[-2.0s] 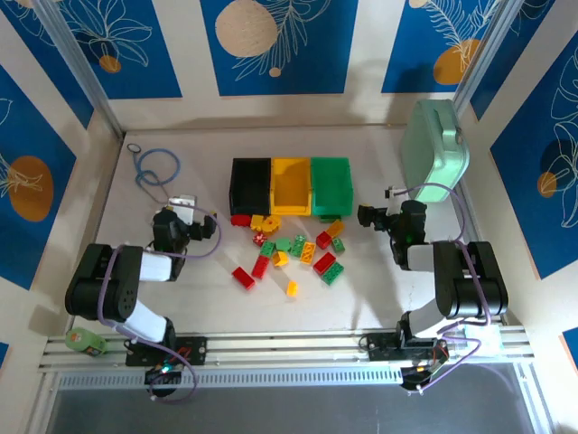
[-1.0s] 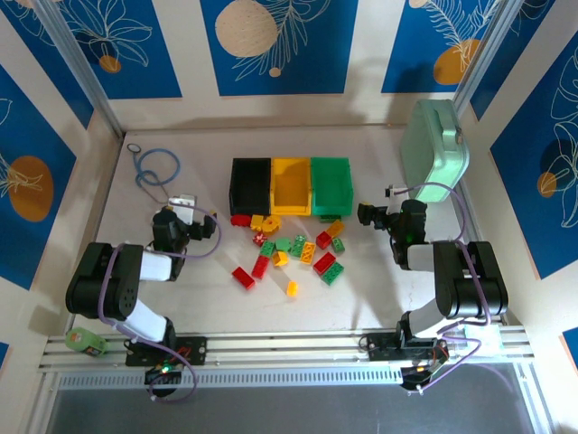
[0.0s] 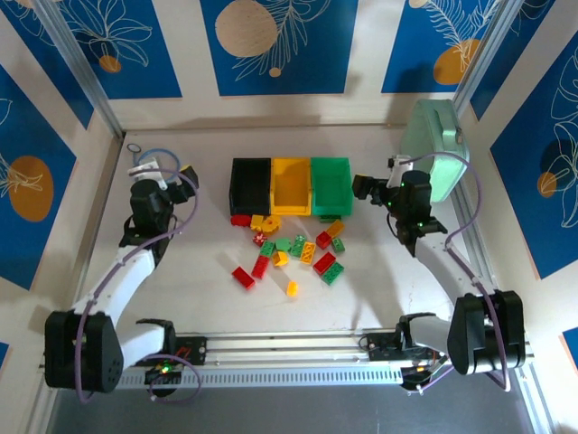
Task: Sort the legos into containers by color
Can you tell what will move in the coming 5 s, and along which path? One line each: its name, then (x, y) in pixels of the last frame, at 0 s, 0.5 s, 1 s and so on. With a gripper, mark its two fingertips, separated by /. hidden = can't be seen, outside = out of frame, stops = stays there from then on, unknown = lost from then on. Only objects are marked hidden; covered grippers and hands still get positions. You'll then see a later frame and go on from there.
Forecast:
black bin: (250, 186) (250, 186) (250, 186) (250, 186) (247, 189) (245, 198) (244, 204) (245, 196) (247, 189) stops
yellow bin: (291, 186) (291, 186) (291, 186) (290, 186) (288, 188) (286, 198) (285, 204) (286, 196) (288, 189) stops
green bin: (331, 186) (331, 186) (331, 186) (331, 186) (329, 188) (327, 197) (326, 203) (327, 196) (329, 189) stops
red lego brick: (240, 220) (240, 220) (240, 220) (240, 220) (240, 222) (239, 232) (238, 240) stops
red lego with flower print: (259, 239) (259, 239) (259, 239) (259, 239) (259, 240) (258, 249) (256, 261) stops
red lego brick: (260, 266) (260, 266) (260, 266) (260, 266) (260, 266) (260, 273) (260, 285) stops
green lego brick: (267, 249) (267, 249) (267, 249) (267, 249) (267, 249) (267, 256) (267, 266) stops
yellow lego block: (256, 222) (256, 222) (256, 222) (256, 222) (256, 225) (256, 235) (255, 246) stops
oval yellow lego: (271, 223) (271, 223) (271, 223) (271, 223) (271, 226) (271, 236) (271, 247) stops
long yellow lego brick: (334, 229) (334, 229) (334, 229) (334, 229) (335, 230) (338, 237) (341, 246) (341, 246) (341, 246) hidden hidden
small green lego: (338, 245) (338, 245) (338, 245) (338, 245) (338, 245) (339, 250) (341, 258) stops
dark green lego brick: (330, 217) (330, 217) (330, 217) (330, 217) (330, 218) (329, 227) (328, 236) stops
robot's left gripper: (155, 179)/(187, 170) (204, 218)/(232, 213) (216, 217)/(239, 212) (217, 195)/(241, 190) (228, 196)/(236, 195) (224, 215)/(227, 214) (228, 205)/(231, 205) (222, 200)/(243, 198) (205, 215)/(229, 212) (213, 245)/(237, 242) (222, 245)/(245, 242)
robot's right gripper: (361, 177)/(391, 179) (337, 209)/(363, 214) (345, 209)/(360, 213) (341, 192)/(355, 195) (345, 196)/(349, 196) (344, 212)/(348, 212) (345, 204)/(349, 204) (336, 199)/(354, 199) (335, 198)/(359, 198) (334, 242)/(362, 242) (332, 246)/(359, 247)

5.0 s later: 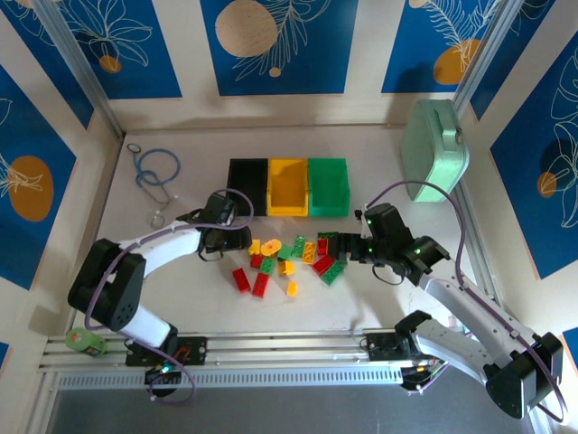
red lego brick: (238, 240) (239, 240) (239, 240) hidden hidden hidden hidden (249, 200) stops
robot's left gripper: (223, 244)/(246, 241) (230, 238)/(251, 235) (229, 241)/(248, 239) (226, 242)/(242, 240) (224, 236)/(241, 233) (235, 198)/(252, 197) (237, 188)/(258, 186) (226, 191)/(250, 188) (216, 260)/(239, 256) (228, 278)/(250, 274) (232, 279)/(249, 275)

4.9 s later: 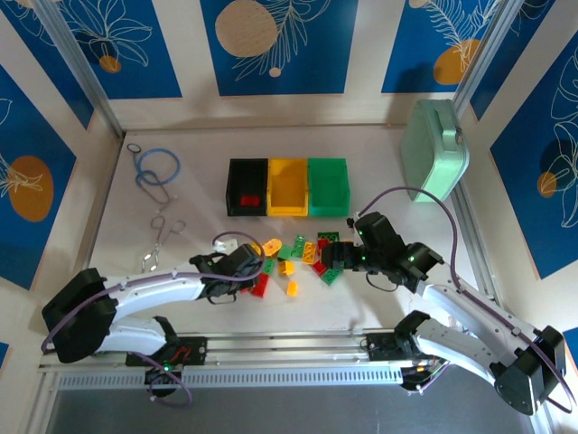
red lego brick: (241, 280) hidden hidden hidden hidden hidden (257, 191) stops
robot's left gripper: (231, 278)/(249, 274) (237, 277)/(246, 276) (233, 235)/(242, 233) (246, 191)/(255, 190) (242, 184)/(260, 182) (237, 206)/(258, 206) (243, 257)/(259, 259) (251, 258)/(264, 259) (246, 258)/(258, 258) (233, 258)/(245, 258) (226, 264)/(244, 262)
robot's right gripper: (326, 255)/(351, 254) (328, 256)/(353, 255) (330, 259)/(355, 259) (333, 261)/(358, 261) (336, 263)/(362, 263) (335, 261)/(360, 261) (328, 261)/(352, 261) stops

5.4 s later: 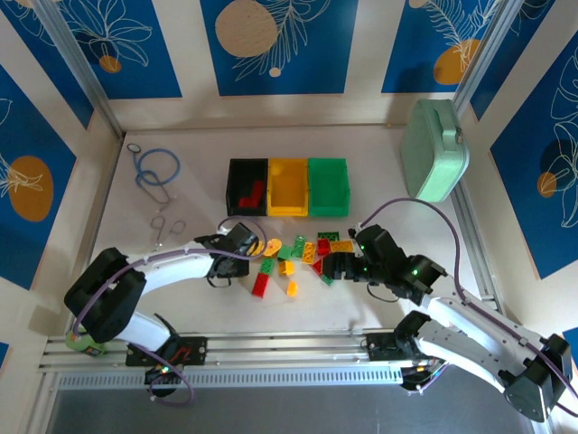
red lego brick: (260, 285) (260, 285) (260, 285) (260, 285) (260, 285) (260, 285) hidden hidden hidden (240, 191) (241, 191)
robot's left gripper: (230, 268)/(241, 267) (240, 237)/(248, 237) (246, 194)/(254, 194) (242, 190)/(261, 190) (241, 239)/(261, 241) (249, 280)/(268, 285) (254, 286)/(263, 289) (248, 245)/(257, 246) (242, 195)/(251, 195) (232, 188)/(252, 188) (222, 241)/(242, 241)

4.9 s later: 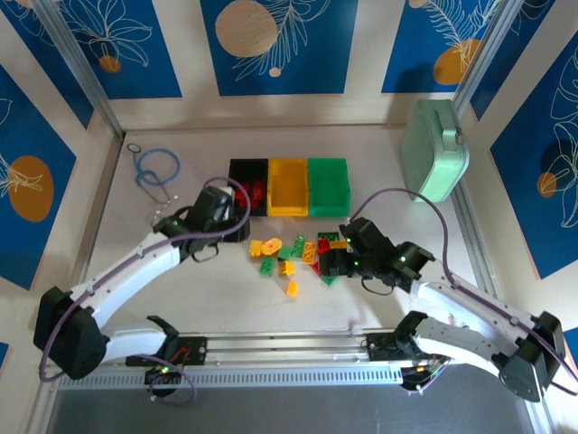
small yellow lego: (292, 288) (292, 288) hidden hidden hidden (288, 193) (288, 193) (288, 193) (288, 193) (288, 193) hidden
robot's left gripper: (224, 225)/(244, 225) (209, 275)/(228, 273) (206, 279)/(224, 276) (207, 281)/(224, 278) (211, 284)/(227, 282) (222, 288)/(238, 288) (260, 276)/(277, 279) (279, 272)/(297, 275) (280, 266)/(297, 269) (282, 269)/(292, 271) (285, 235)/(296, 237)
robot's right gripper: (325, 263)/(348, 261) (291, 280)/(312, 272) (286, 289)/(301, 284) (285, 274)/(292, 271) (281, 198)/(289, 197) (275, 177)/(297, 173) (296, 205)/(320, 202) (334, 248)/(358, 249) (341, 251)/(364, 253) stops

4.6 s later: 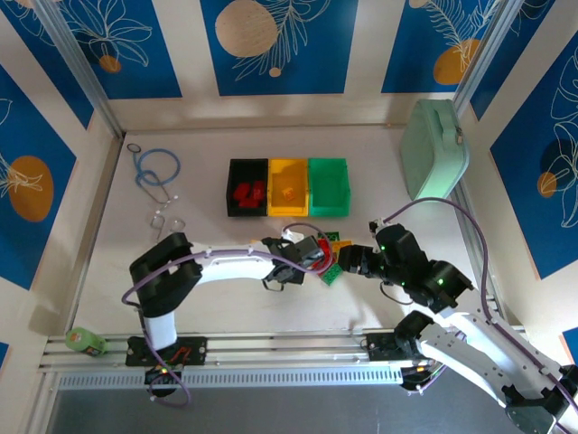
robot's left gripper: (283, 268)/(293, 270) (282, 215)/(292, 216) (284, 185)/(299, 186) (271, 196)/(293, 199) (253, 261)/(275, 267) (227, 280)/(248, 281) (221, 283)/(241, 283) (213, 281)/(234, 280) stops
robot's right gripper: (342, 254)/(364, 256) (341, 254)/(362, 257) (342, 262)/(362, 265) (338, 261)/(360, 262) (310, 264)/(332, 262) (286, 271)/(309, 266) (269, 262)/(291, 258) (260, 260)/(281, 256) (263, 268)/(281, 264) (267, 270)/(276, 268) (285, 230)/(294, 229)

